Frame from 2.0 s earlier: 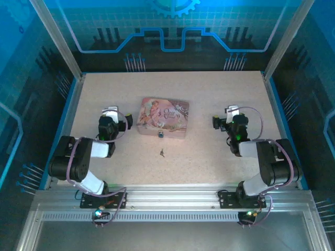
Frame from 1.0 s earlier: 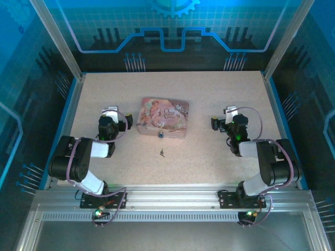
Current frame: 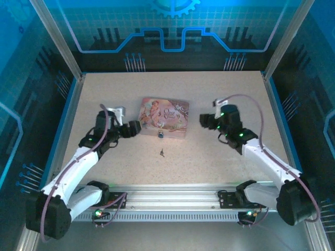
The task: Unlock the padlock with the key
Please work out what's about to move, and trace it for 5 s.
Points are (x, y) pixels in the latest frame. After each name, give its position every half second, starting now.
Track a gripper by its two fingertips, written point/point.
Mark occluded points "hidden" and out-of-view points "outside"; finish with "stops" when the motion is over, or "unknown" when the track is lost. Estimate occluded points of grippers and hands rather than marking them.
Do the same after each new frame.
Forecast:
robot's left gripper: (126, 125)/(139, 124) (149, 149)/(157, 147) (155, 152)/(159, 150) (157, 150)/(160, 149) (158, 151)/(161, 150) (158, 151)/(162, 150) (158, 151)/(162, 150) (158, 151)/(161, 150) (160, 151)/(163, 150) (161, 151)/(163, 151) (165, 152)/(165, 152)
robot's right gripper: (203, 115)/(216, 114) (183, 146)/(189, 144) (178, 150)/(183, 149) stops

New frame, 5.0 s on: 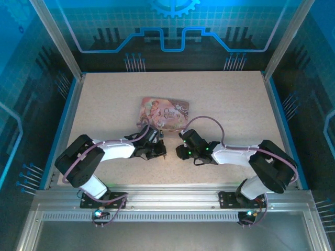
small metal key: (164, 155) (167, 149) (170, 142) (173, 145) (173, 146) (172, 145) (173, 138) (177, 133) stops
robot's left gripper: (165, 152)/(165, 152) (166, 145)/(166, 145) (172, 142)/(172, 142) (174, 144)/(174, 144) (174, 144)/(174, 144) (173, 144)/(173, 144) (172, 134)/(173, 138) (167, 129)/(170, 136) (175, 131)/(176, 135) stops
robot's right gripper: (178, 150)/(182, 149) (189, 135)/(193, 134) (183, 136)/(186, 133) (179, 139)/(179, 137) (175, 141)/(175, 140) (174, 141)/(174, 141) (175, 134)/(175, 134) (181, 127)/(181, 127) stops

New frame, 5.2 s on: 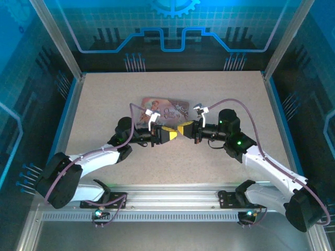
small metal key: (176, 133) (170, 140) (158, 145) (160, 143) (164, 141) stops
robot's left gripper: (176, 133)/(176, 134) (170, 137)/(170, 138) (157, 143)/(157, 143) (159, 141)/(159, 141) (162, 138)/(162, 139) stops
robot's right gripper: (179, 127)/(179, 127) (176, 129)/(182, 125) (172, 132)/(176, 129) (171, 145)/(174, 140) (165, 145)/(168, 140) (162, 143)/(163, 141) (163, 146)/(165, 141) (166, 146)/(167, 141) (164, 145)/(165, 142) (165, 145)/(165, 143) (165, 142)/(165, 142)

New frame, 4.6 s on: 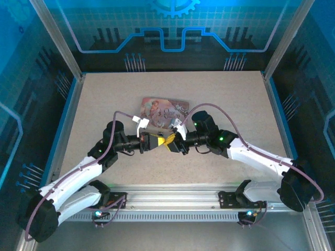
robot's left gripper: (163, 140)/(163, 140) (163, 139)/(163, 139) (163, 141)/(163, 141) (163, 143)/(164, 144) (160, 141)/(162, 147) (162, 141)/(164, 145) (166, 142)/(166, 143) (163, 142)/(163, 142) (157, 141)/(161, 149) (163, 142)/(165, 146) (165, 147)/(165, 147)
robot's right gripper: (165, 145)/(165, 143) (165, 143)/(165, 143) (165, 144)/(165, 144) (166, 147)/(166, 147) (165, 142)/(165, 142) (166, 140)/(166, 140) (165, 139)/(165, 139) (167, 139)/(167, 139) (169, 141)/(169, 141) (167, 150)/(167, 150) (168, 151)/(168, 151)

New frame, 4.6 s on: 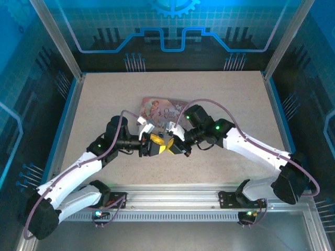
small metal key: (166, 147) (165, 144) (164, 140) (163, 131) (162, 125) (161, 125) (162, 125) (165, 137) (167, 147) (165, 147) (163, 145)
robot's left gripper: (163, 143)/(165, 147) (165, 147)/(165, 147) (166, 141)/(166, 141) (160, 129)/(160, 129) (159, 125)/(159, 125) (159, 124)/(159, 124) (160, 126)/(161, 127) (155, 134)/(159, 141) (164, 143)/(165, 149) (166, 147)/(166, 151) (166, 149)/(166, 149)
robot's right gripper: (167, 150)/(167, 150) (168, 151)/(168, 151) (171, 145)/(172, 140) (176, 130)/(181, 128) (167, 125)/(170, 124) (163, 125)/(165, 125) (165, 126)/(165, 126) (169, 137)/(169, 137) (169, 147)/(169, 147) stops

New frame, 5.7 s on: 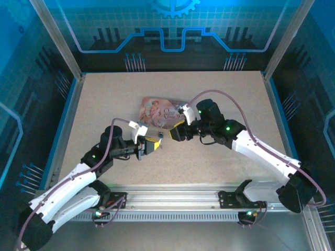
small metal key: (160, 143) (142, 147) (141, 150) (142, 151) (144, 152) (146, 153) (155, 149) (160, 143) (162, 136) (165, 133) (166, 131)
pink illustrated box: (163, 118) (163, 117) (163, 116) (163, 115) (163, 112) stops
small blue padlock: (161, 134) hidden hidden hidden hidden hidden (165, 123) stops
robot's left gripper: (158, 143)/(158, 143) (140, 147)/(140, 147) (140, 150)/(140, 150) (141, 152)/(141, 152) (142, 153)/(142, 153) (145, 153)/(145, 153) (155, 150)/(155, 150) (160, 143)/(160, 143) (163, 135)/(163, 135) (164, 131)/(164, 131) (164, 131)/(164, 131)
robot's right gripper: (169, 132)/(175, 127) (163, 144)/(172, 142) (157, 134)/(166, 133) (160, 132)/(167, 132) (161, 127)/(165, 128) (161, 127)/(164, 127) (164, 123)/(166, 123) (167, 123)/(169, 123) stops

